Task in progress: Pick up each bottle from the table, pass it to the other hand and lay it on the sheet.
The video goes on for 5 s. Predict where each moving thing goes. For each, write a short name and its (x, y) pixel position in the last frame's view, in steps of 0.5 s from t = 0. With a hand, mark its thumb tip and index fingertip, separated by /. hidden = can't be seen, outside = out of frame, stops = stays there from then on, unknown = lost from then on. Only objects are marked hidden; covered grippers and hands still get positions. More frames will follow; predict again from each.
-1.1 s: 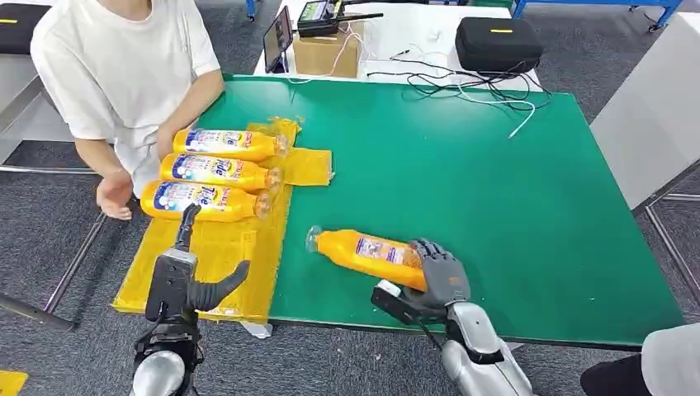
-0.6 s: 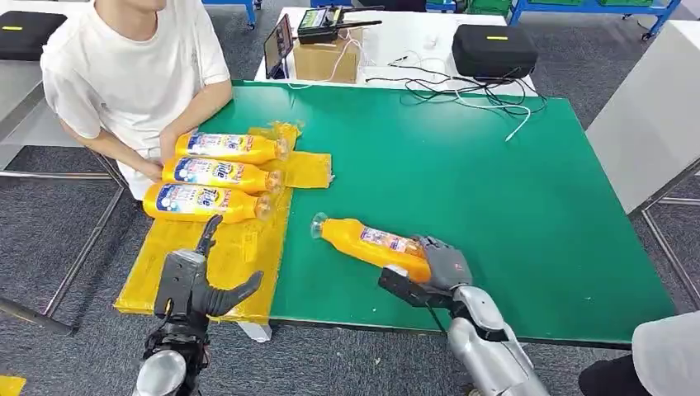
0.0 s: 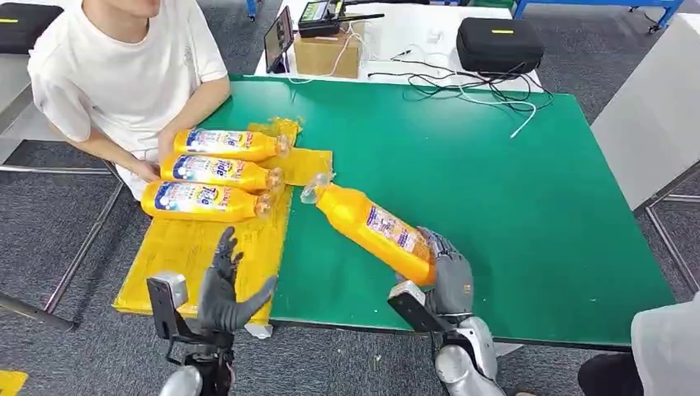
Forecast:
orange detergent bottle: (374, 232) (374, 214) (319, 255) (318, 251) (310, 248) (281, 248) (245, 255) (215, 261) (210, 246) (217, 240) (240, 247)
left robot hand: (273, 278)/(231, 228) (343, 299)/(316, 226) (346, 269)/(318, 202) (338, 267)/(310, 211) (329, 265)/(295, 222) (311, 265)/(256, 236) (276, 273)/(234, 241) (240, 277)/(236, 230) (240, 258)/(234, 219) (257, 251)/(248, 209) (299, 259)/(285, 201)
right robot hand: (399, 277)/(420, 229) (388, 270)/(413, 218) (340, 305)/(355, 247) (331, 312)/(349, 237) (332, 313)/(354, 228) (374, 292)/(410, 218) (422, 280)/(456, 213) (453, 280)/(473, 214) (449, 277)/(465, 215) (448, 277)/(465, 216) (453, 281)/(476, 218)
left hand of person in white T-shirt: (157, 171)/(157, 183) (156, 170)/(157, 182) (155, 168)/(156, 180) (156, 168)/(156, 181) (156, 168)/(156, 182) (156, 168)/(156, 182) (156, 169)/(156, 182) (161, 152)/(164, 162) (171, 106)/(182, 113) (190, 74)/(205, 79) (221, 63)/(235, 67)
right hand of person in white T-shirt: (160, 151)/(164, 165) (159, 150)/(163, 165) (157, 150)/(163, 164) (158, 150)/(163, 164) (158, 150)/(163, 164) (157, 150)/(162, 164) (147, 102)/(145, 100) (138, 51)/(130, 32) (152, 101)/(152, 100) (161, 133)/(166, 143) (162, 137)/(168, 149)
second person's hand: outside outside outside outside outside outside (654, 243)/(632, 249) (616, 223)/(590, 229) (667, 211)/(650, 218) (698, 205)/(687, 211) outside

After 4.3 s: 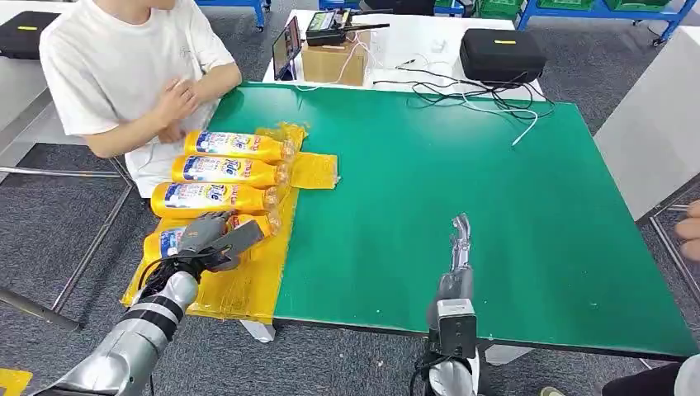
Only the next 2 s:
orange detergent bottle: (208, 237) (230, 244) (253, 251) (271, 257) (272, 261)
left robot hand: (241, 247)/(233, 212) (282, 256)/(270, 204) (324, 264)/(308, 196) (357, 272)/(334, 190) (352, 273)/(317, 192)
right robot hand: (446, 276)/(460, 216) (451, 280)/(471, 217) (456, 283)/(482, 219) (460, 286)/(492, 219) (464, 282)/(494, 217)
left hand of person in white T-shirt: (177, 79)/(194, 84) (209, 68)/(223, 72) (240, 57)/(252, 60) (266, 48)/(275, 49) (266, 48)/(275, 45)
right hand of person in white T-shirt: (161, 131)/(165, 141) (162, 136)/(167, 147) (162, 140)/(169, 152) stops

